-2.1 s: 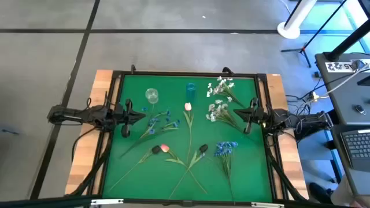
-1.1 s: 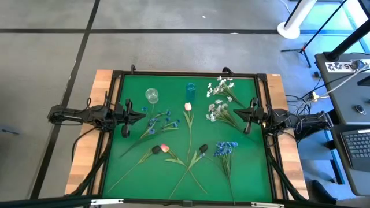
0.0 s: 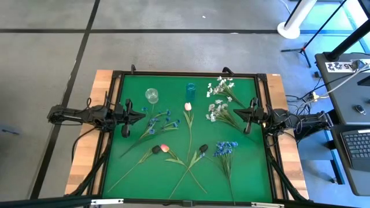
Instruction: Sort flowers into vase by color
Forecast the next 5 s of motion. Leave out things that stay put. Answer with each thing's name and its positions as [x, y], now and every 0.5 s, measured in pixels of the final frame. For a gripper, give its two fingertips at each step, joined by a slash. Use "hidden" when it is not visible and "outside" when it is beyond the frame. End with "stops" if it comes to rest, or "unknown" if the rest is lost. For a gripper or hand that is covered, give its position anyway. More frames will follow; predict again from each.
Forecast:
robot's right gripper: [233, 111]/[233, 111] [233, 111]/[233, 111] [233, 111]/[233, 111] [233, 111]/[233, 111] [233, 111]/[233, 111] [233, 111]/[233, 111] [233, 111]/[233, 111] [233, 111]/[233, 111] [233, 111]/[233, 111] [234, 108]/[234, 108] [245, 103]/[245, 103]

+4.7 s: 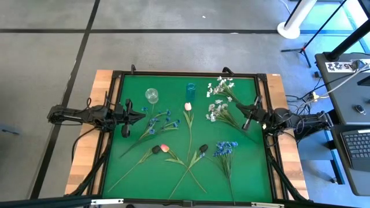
white flower bunch: [224, 116] [224, 116] [224, 116] [224, 116] [224, 116] [224, 116] [224, 116] [224, 116] [223, 116] [221, 114] [214, 105]
robot's right gripper: [236, 106]/[236, 106] [252, 99]/[252, 99] [240, 96]/[240, 96] [226, 100]/[226, 100] [234, 108]/[236, 105] [241, 113]/[242, 111] [234, 121]/[238, 115] [232, 122]/[237, 116] [231, 123]/[236, 118] [231, 124]/[235, 118] [230, 119]/[230, 119]

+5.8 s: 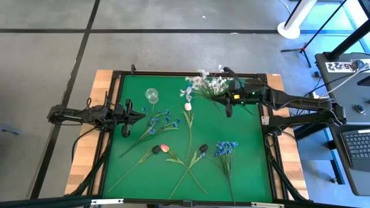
white flower bunch: [203, 90] [201, 92] [199, 95] [198, 94] [199, 91] [195, 91] [185, 91] [174, 89] [163, 86] [151, 82] [146, 83]
robot's left gripper: [145, 116]/[145, 116] [145, 116]/[145, 116] [130, 105]/[130, 105] [161, 103]/[161, 104] [195, 102]/[197, 109] [203, 102]/[205, 107] [193, 96]/[193, 96] [164, 87]/[165, 87] [151, 86]/[151, 86] [149, 85]/[149, 85] [148, 84]/[153, 87]
robot's right gripper: [211, 98]/[211, 98] [205, 106]/[205, 105] [201, 106]/[201, 106] [202, 100]/[202, 100] [202, 98]/[202, 98] [201, 100]/[201, 99] [205, 97]/[206, 94] [214, 101]/[216, 91] [213, 103]/[214, 94] stops

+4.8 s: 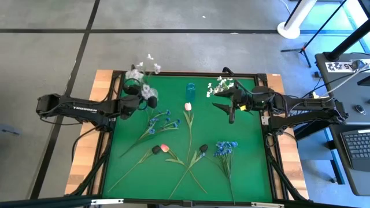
white flower bunch: [145, 80] [147, 87] stops
white flower bunch: [225, 91] [225, 91] [225, 91] [225, 91] [225, 91] [224, 88] [226, 75] [228, 74] [217, 80] [206, 83] [206, 83]
robot's left gripper: [148, 84]/[151, 86] [145, 87]/[152, 92] [135, 102]/[142, 106] [141, 119]/[145, 124] [147, 133]/[148, 141] [148, 129]/[151, 136] [151, 119]/[155, 125] [169, 112]/[170, 120] [184, 107]/[185, 115] [195, 101]/[198, 109] [196, 104]/[196, 105]
robot's right gripper: [213, 104]/[214, 95] [213, 101]/[215, 93] [218, 97]/[222, 89] [230, 97]/[236, 92] [230, 98]/[236, 94] [230, 98]/[230, 97] [224, 82]/[224, 82] [224, 89]/[224, 89] [204, 96]/[204, 96] [198, 99]/[198, 98] [198, 100]/[198, 99]

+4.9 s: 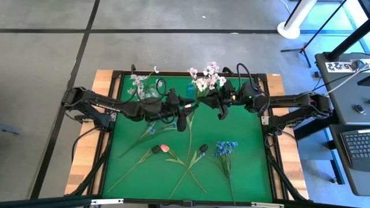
white flower bunch: [205, 83] [181, 73] [146, 64] [105, 53] [114, 55] [127, 58] [136, 60] [142, 60] [150, 64] [158, 71] [154, 71]
robot's left gripper: [196, 102]/[197, 106] [177, 96]/[177, 96] [141, 87]/[141, 87] [115, 70]/[115, 70] [128, 71]/[128, 71] [137, 75]/[137, 75] [142, 77]/[142, 77] [147, 78]/[147, 78] [151, 79]/[151, 79] [155, 87]/[156, 88] [151, 86]/[154, 88]
robot's right gripper: [198, 99]/[198, 99] [218, 104]/[213, 96] [219, 114]/[215, 102] [214, 116]/[211, 105] [206, 117]/[203, 106] [204, 117]/[202, 107] stops

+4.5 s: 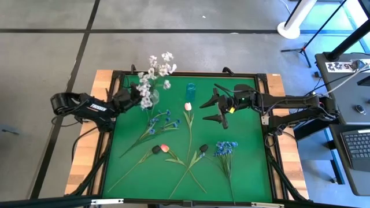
sparse blue flower sprig: [154, 128] [154, 128] [154, 128] [154, 128] [154, 128] [154, 128] [154, 128] [154, 128] [154, 128] [157, 126] [167, 123]
robot's left gripper: [155, 87]/[156, 88] [151, 86]/[154, 88] [147, 89]/[153, 93] [145, 93]/[151, 98] [145, 111]/[148, 118] [148, 132]/[149, 139] [135, 143]/[139, 149] [132, 139]/[137, 144] [133, 142]/[137, 146] [137, 142]/[137, 142] [152, 137]/[152, 137]
robot's right gripper: [202, 118]/[200, 108] [202, 118]/[200, 108] [202, 118]/[200, 108] [202, 118]/[200, 108] [203, 118]/[200, 108] [203, 118]/[200, 108] [203, 119]/[200, 109] [203, 120]/[201, 110] [204, 120]/[201, 110] [205, 121]/[202, 111] [221, 115]/[218, 104]

